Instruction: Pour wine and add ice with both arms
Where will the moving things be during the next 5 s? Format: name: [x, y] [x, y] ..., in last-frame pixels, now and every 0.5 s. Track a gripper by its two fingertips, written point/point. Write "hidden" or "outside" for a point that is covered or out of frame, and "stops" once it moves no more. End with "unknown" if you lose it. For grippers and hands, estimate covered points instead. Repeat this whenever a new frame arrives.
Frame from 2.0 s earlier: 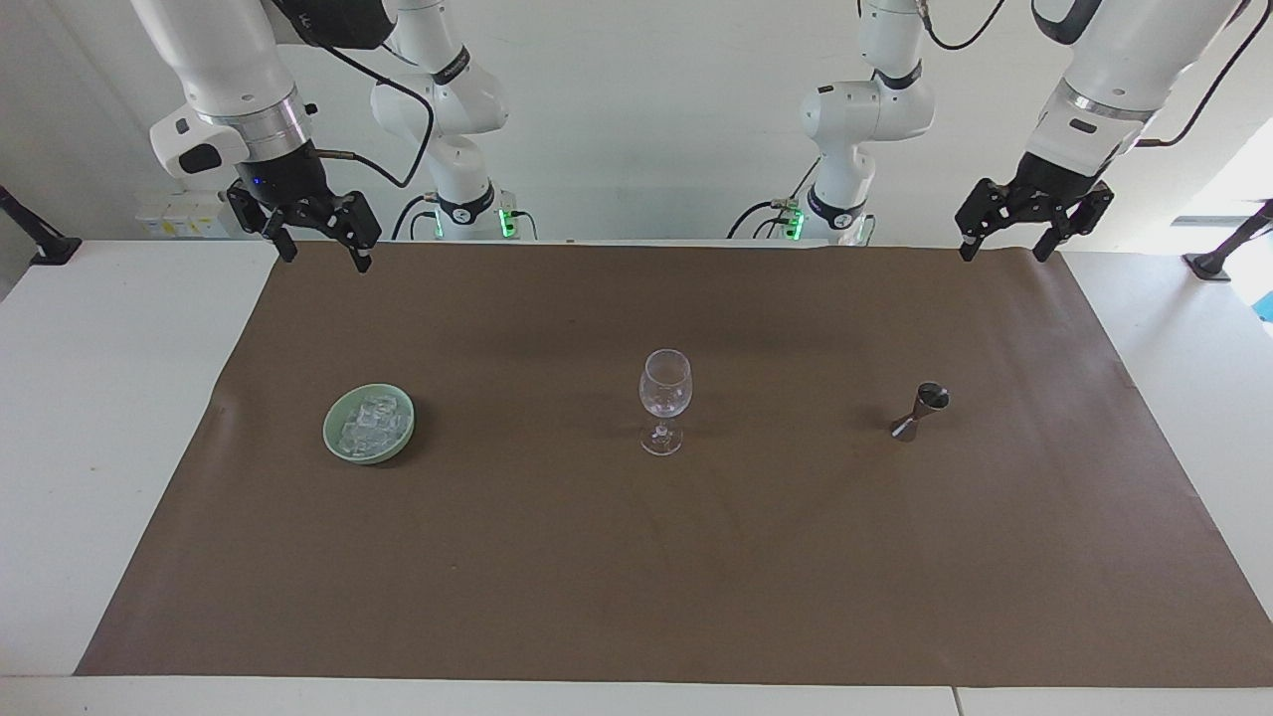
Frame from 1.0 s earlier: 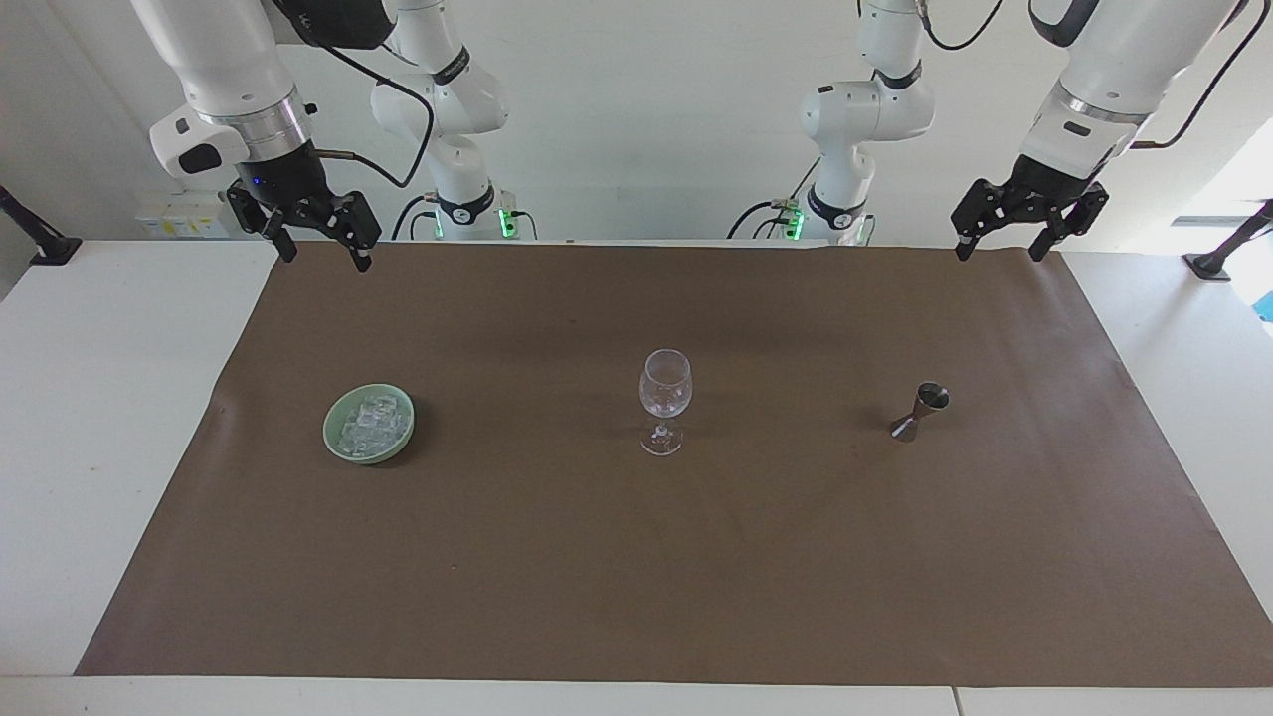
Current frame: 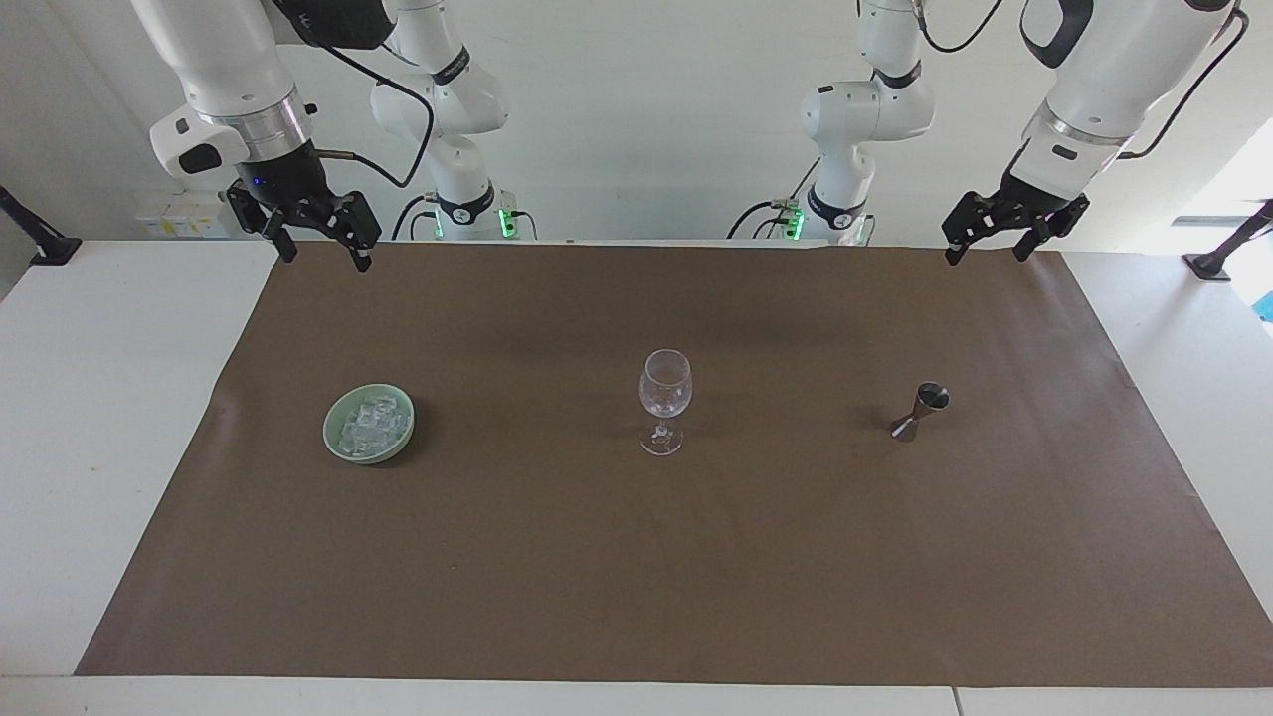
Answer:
robot's left gripper: [954, 259]/[1017, 254] [957, 280]/[1001, 260] [960, 318]/[969, 280] [981, 347]/[962, 304] [988, 368]/[953, 326] [988, 380]/[942, 341] [980, 387]/[931, 352] [963, 394]/[914, 362] [948, 410]/[897, 381] [934, 420]/[882, 393] [938, 425]/[887, 401]

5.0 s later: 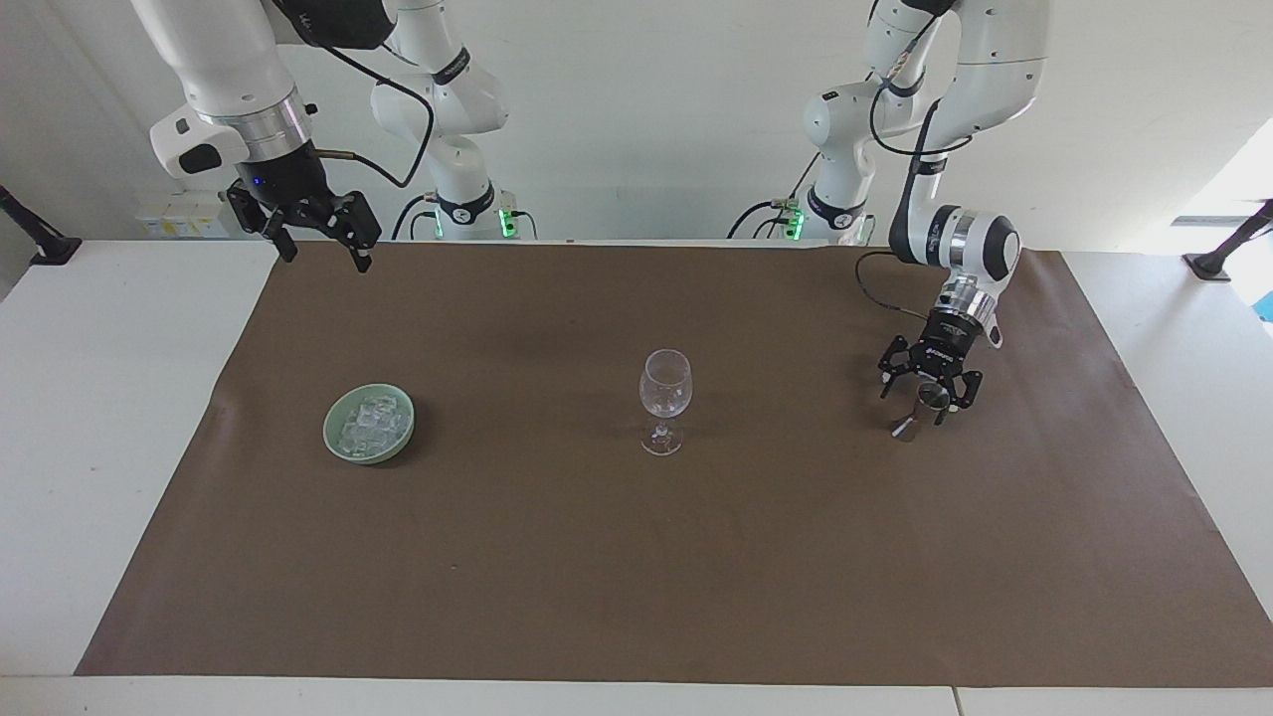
metal jigger: [919, 412] [919, 412] [919, 412] [919, 412] [919, 412] [917, 412] [921, 416] [892, 422] [847, 417] [791, 400] [746, 382]
robot's left gripper: [938, 424]/[887, 401] [936, 427]/[894, 408] [934, 428]/[897, 413] [926, 428]/[899, 417] [925, 428]/[904, 419] [922, 427]/[908, 422] [929, 433]/[915, 427] [899, 443]/[886, 437] [853, 440]/[839, 433] [798, 422]/[784, 415] [741, 402]/[728, 394]

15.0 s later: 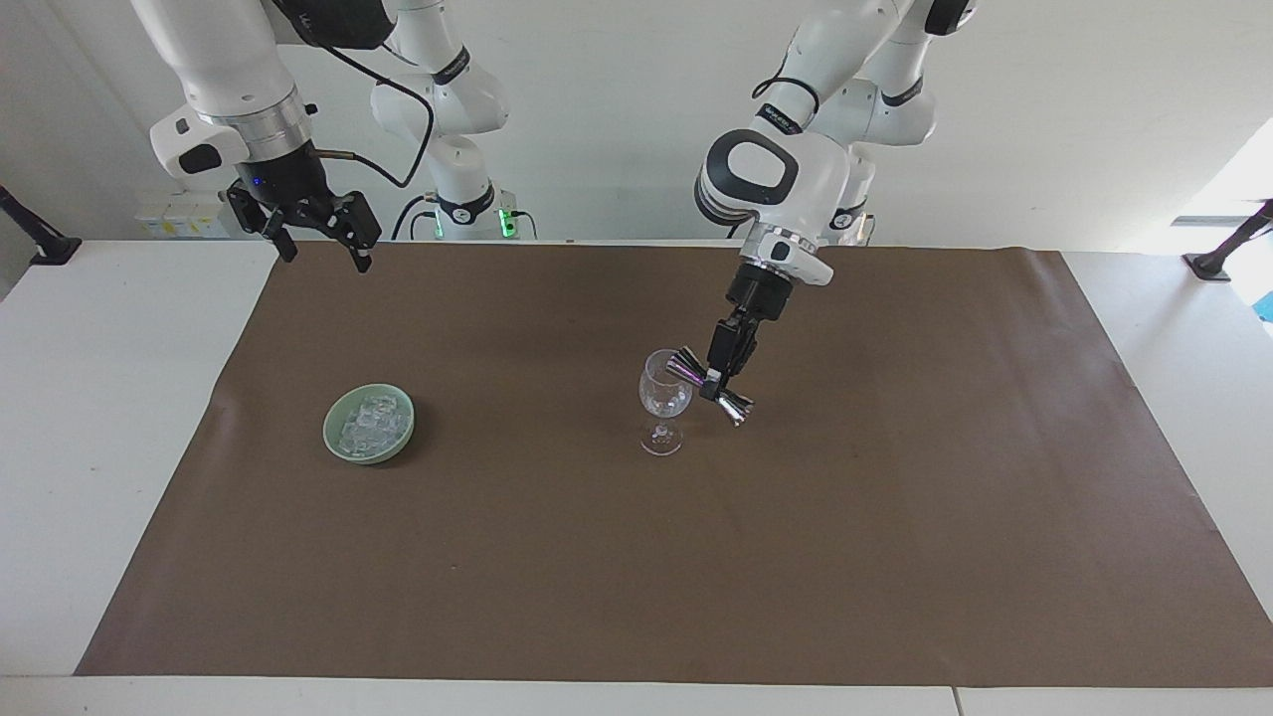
metal jigger: [708, 386] [720, 377] [758, 390] [787, 400] [826, 414] [867, 420] [905, 416] [931, 409] [917, 410] stops
robot's left gripper: [708, 400]/[712, 402] [719, 393]/[719, 393] [759, 406]/[755, 404] [795, 419]/[785, 415] [841, 435]/[826, 431] [877, 444]/[862, 438] [911, 437]/[896, 431] [935, 427]/[921, 421] [921, 429]/[908, 423] stops

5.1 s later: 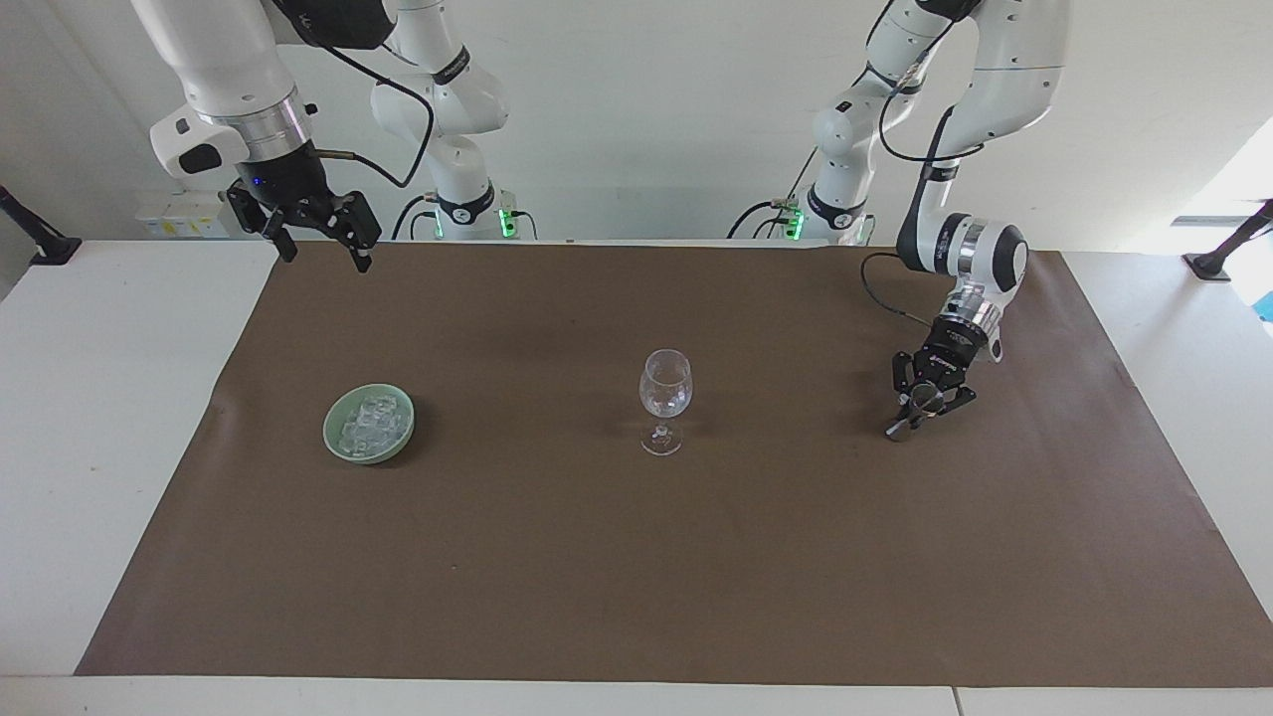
clear ice cube: [378, 418] [378, 418] [378, 418] [378, 418] [378, 418] [378, 418] [378, 418] [375, 418] [371, 418] [367, 418] [415, 367]
robot's left gripper: [916, 429]/[904, 422] [914, 429]/[902, 423] [913, 430]/[900, 423] [922, 432]/[894, 416] [944, 430]/[894, 399] [963, 421]/[917, 389] [992, 399]/[960, 368] [1019, 379]/[1013, 352] [1032, 357]/[1059, 340] [1029, 327]/[1076, 315] [1001, 301]/[1060, 293]
robot's right gripper: [293, 257]/[362, 267] [293, 257]/[362, 267] [293, 257]/[362, 267] [293, 257]/[362, 267] [294, 256]/[363, 266] [294, 273]/[360, 283] [318, 334]/[375, 344] [335, 398]/[389, 407] [355, 415]/[384, 419] [361, 417]/[377, 419] [401, 370]/[420, 371]

